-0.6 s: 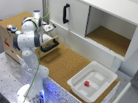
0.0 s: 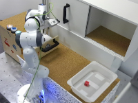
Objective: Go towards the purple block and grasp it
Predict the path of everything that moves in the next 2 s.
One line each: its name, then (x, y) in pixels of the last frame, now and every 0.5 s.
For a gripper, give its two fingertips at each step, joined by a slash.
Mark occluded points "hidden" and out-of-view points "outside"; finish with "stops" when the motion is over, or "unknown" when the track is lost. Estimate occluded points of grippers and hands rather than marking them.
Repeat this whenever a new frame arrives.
gripper: (45, 31)/(42, 33) (45, 29)/(40, 31) (45, 29)/(40, 31) (44, 29)/(39, 31) (43, 31)/(38, 34)

